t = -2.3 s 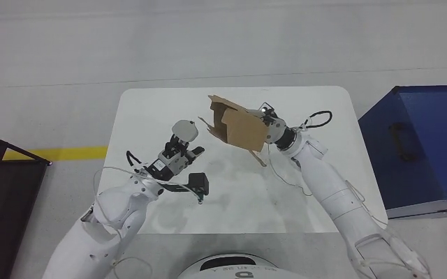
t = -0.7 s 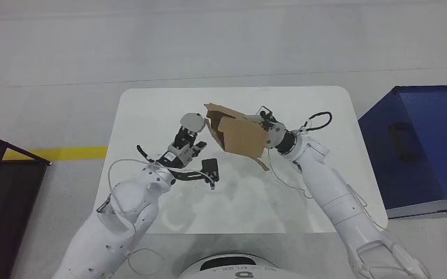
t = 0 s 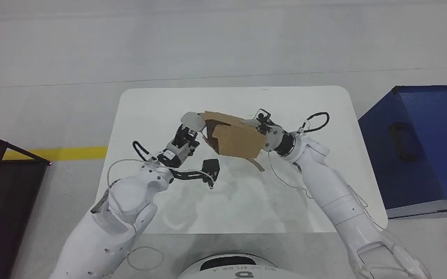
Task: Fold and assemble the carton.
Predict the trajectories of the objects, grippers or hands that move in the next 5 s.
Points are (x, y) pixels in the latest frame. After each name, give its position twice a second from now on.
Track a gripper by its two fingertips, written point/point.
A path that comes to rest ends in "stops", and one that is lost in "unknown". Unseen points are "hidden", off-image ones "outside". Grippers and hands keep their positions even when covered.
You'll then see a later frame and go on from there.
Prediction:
brown cardboard carton: (235, 136) (232, 142) (235, 147) (242, 144) (249, 135) (252, 128) (251, 127) (250, 130) stops
robot's left gripper: (201, 114)/(197, 144) (210, 117)/(202, 144) (221, 126)/(209, 150) (211, 115)/(208, 143) (185, 123)/(192, 151) (201, 132)/(208, 160) (221, 125)/(219, 156) (233, 126)/(227, 157) (199, 120)/(206, 151) (200, 112)/(199, 143) (226, 118)/(210, 142)
robot's right gripper: (239, 120)/(239, 121) (238, 127)/(238, 127) (241, 126)/(241, 127) (251, 123)/(251, 124) (254, 120)/(254, 121) (261, 106)/(261, 107) (254, 111)/(253, 112) stops

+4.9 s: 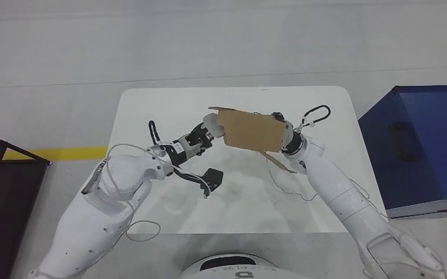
brown cardboard carton: (252, 131) (251, 134) (249, 137) (250, 132) (251, 126) (234, 135) (239, 134) (248, 127) (251, 122) stops
robot's left gripper: (225, 120)/(210, 145) (227, 112)/(207, 134) (211, 110)/(194, 135) (205, 120)/(197, 148) (202, 118)/(200, 144) (218, 112)/(205, 138) (214, 112)/(204, 141) (218, 124)/(208, 151) (220, 126)/(212, 153) (221, 122)/(210, 149) (225, 119)/(215, 146)
robot's right gripper: (255, 114)/(255, 115) (255, 115)/(255, 116) (254, 119)/(254, 119) (260, 112)/(259, 113) (255, 109)/(254, 110) (245, 121)/(245, 122) (251, 117)/(251, 118) (261, 107)/(261, 108) (261, 104)/(261, 104) stops

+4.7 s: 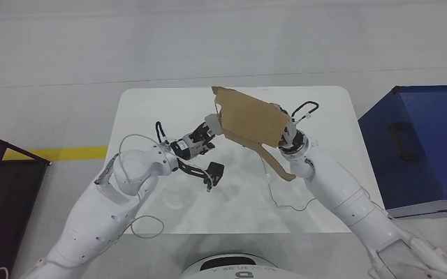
brown cardboard carton: (251, 121) (248, 120) (250, 115) (274, 100) (252, 126) (247, 133) (249, 127) (246, 126) (241, 127) (248, 122) (245, 124)
robot's left gripper: (225, 119)/(213, 146) (219, 115)/(213, 143) (212, 114)/(209, 141) (179, 111)/(191, 142) (188, 126)/(196, 158) (215, 134)/(216, 167) (214, 135)/(217, 166) (211, 128)/(216, 159) (216, 125)/(216, 157) (206, 124)/(209, 157) (203, 127)/(209, 155)
robot's right gripper: (260, 103)/(260, 103) (258, 103)/(258, 103) (255, 101)/(255, 102) (281, 82)/(281, 83) (258, 107)/(258, 108) (251, 115)/(251, 116) (253, 109)/(253, 109) (247, 109)/(248, 109) (241, 115)/(241, 115) (252, 106)/(252, 106) (249, 110)/(249, 110)

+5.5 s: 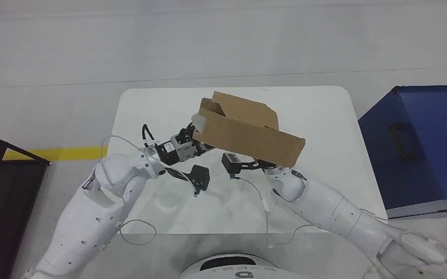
brown cardboard carton: (242, 126) (242, 126) (243, 126) (243, 126) (244, 128) (245, 131) (245, 132) (244, 134) stops
robot's left gripper: (214, 117)/(215, 146) (215, 118)/(214, 147) (215, 119)/(214, 148) (215, 119)/(214, 148) (201, 110)/(205, 138) (207, 113)/(211, 146) (212, 124)/(214, 157) (215, 125)/(215, 157) (204, 134)/(201, 157) (180, 115)/(183, 141) (204, 124)/(182, 141)
robot's right gripper: (246, 112)/(246, 112) (249, 111)/(249, 111) (250, 111)/(250, 111) (250, 111)/(250, 111) (248, 113)/(248, 113) (246, 117)/(247, 117) (252, 116)/(253, 117) (254, 118)/(254, 118) (246, 120)/(246, 120) (249, 119)/(250, 119) (244, 124)/(244, 124)

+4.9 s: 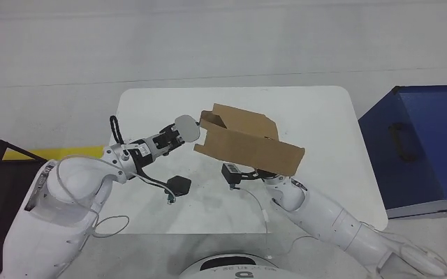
brown cardboard carton: (242, 137) (246, 135) (243, 137) (244, 141) (242, 141) (249, 135) (255, 134) (249, 140) (248, 143) (249, 144) (256, 142)
robot's left gripper: (199, 124)/(178, 142) (202, 122)/(179, 139) (212, 128)/(185, 143) (224, 129)/(194, 143) (232, 130)/(199, 142) (190, 118)/(183, 143) (201, 144)/(197, 167) (220, 133)/(210, 158) (224, 135)/(213, 158) (193, 116)/(196, 146) (184, 106)/(196, 143)
robot's right gripper: (245, 123)/(245, 123) (252, 118)/(252, 118) (244, 123)/(244, 123) (242, 126)/(242, 126) (238, 127)/(238, 127) (244, 122)/(244, 122) (253, 120)/(253, 120) (242, 130)/(242, 130) (239, 134)/(239, 135) (244, 131)/(245, 132) (254, 129)/(255, 129)

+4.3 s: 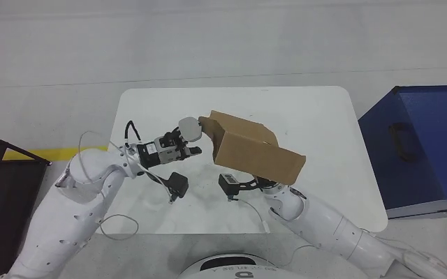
brown cardboard carton: (247, 145) (253, 143) (260, 140) (256, 140) (247, 159) (250, 160) (251, 157) (255, 151) (256, 151) (258, 154) (259, 156)
robot's left gripper: (202, 125)/(200, 151) (189, 110)/(196, 143) (184, 106)/(196, 143) (184, 106)/(196, 143) (184, 106)/(196, 143) (183, 96)/(194, 132) (230, 109)/(206, 124) (237, 120)/(212, 123) (233, 104)/(212, 111) (244, 121)/(212, 120) (250, 129)/(217, 125)
robot's right gripper: (242, 132)/(243, 132) (250, 130)/(251, 130) (254, 129)/(255, 129) (266, 131)/(266, 131) (264, 147)/(264, 148) (271, 146)/(271, 146) (269, 144)/(269, 145) (271, 139)/(270, 139) (273, 138)/(273, 138) (274, 141)/(273, 142) (274, 142)/(274, 142)

